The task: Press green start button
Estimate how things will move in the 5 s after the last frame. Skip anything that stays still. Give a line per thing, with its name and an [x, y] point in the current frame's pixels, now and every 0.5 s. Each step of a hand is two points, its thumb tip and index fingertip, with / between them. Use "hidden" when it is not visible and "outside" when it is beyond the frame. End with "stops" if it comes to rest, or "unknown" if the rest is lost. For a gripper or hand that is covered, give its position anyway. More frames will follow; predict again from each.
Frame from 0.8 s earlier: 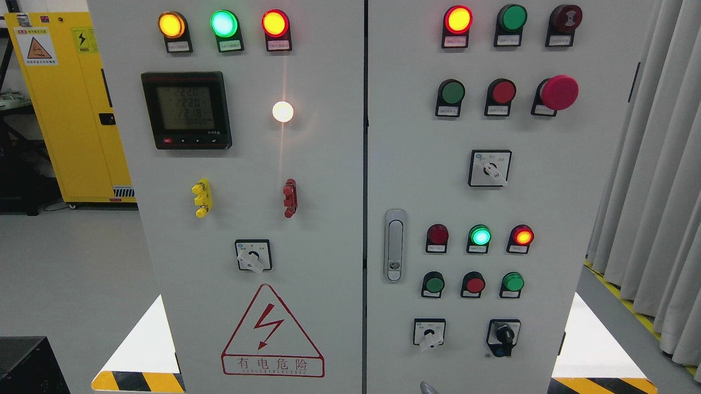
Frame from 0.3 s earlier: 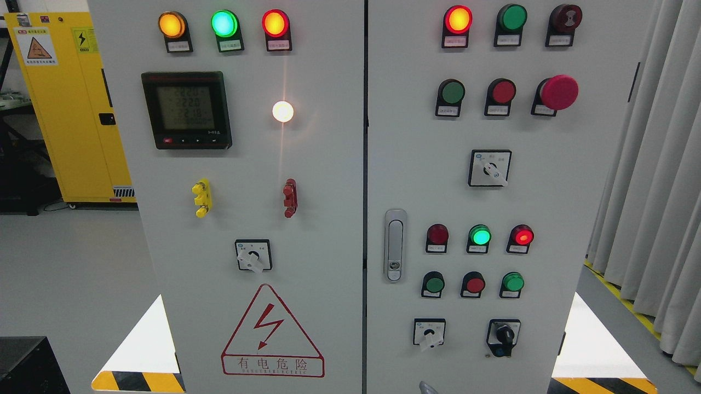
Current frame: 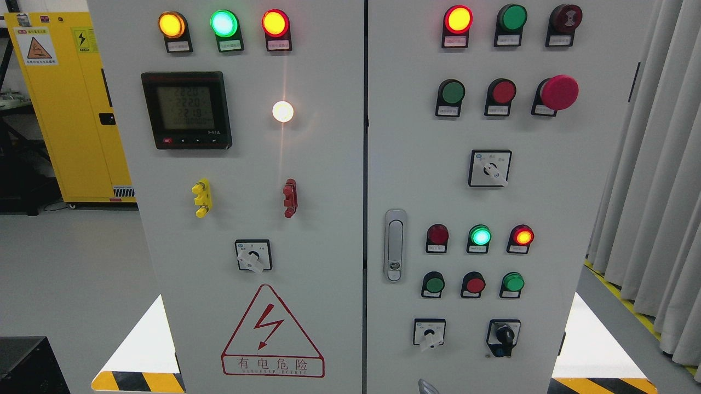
robot hand: [419, 393]/[421, 381] [416, 393]/[420, 359] [414, 388]/[421, 334] [416, 370]/[422, 309] [419, 354]/[421, 297] [419, 346]/[419, 292] [419, 344]/[418, 291] [423, 340]/[423, 289] [429, 337]/[428, 287] [435, 334]/[433, 286] [437, 333]/[436, 285]

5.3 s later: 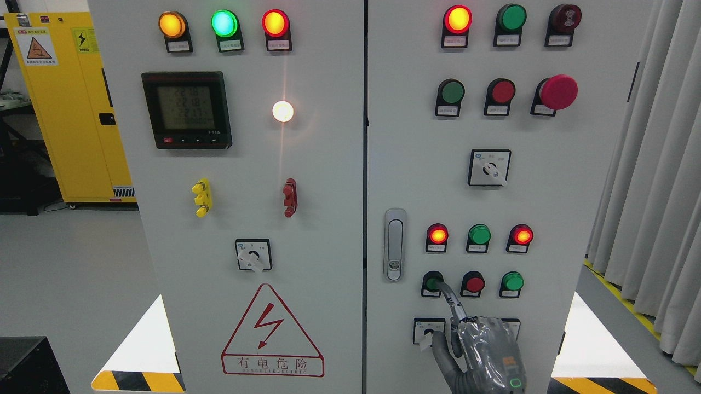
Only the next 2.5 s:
robot hand: [436, 333]/[436, 285] [435, 334]/[436, 285] [436, 336]/[438, 286] [434, 342]/[442, 290] [433, 360]/[450, 303] [434, 372]/[456, 315]

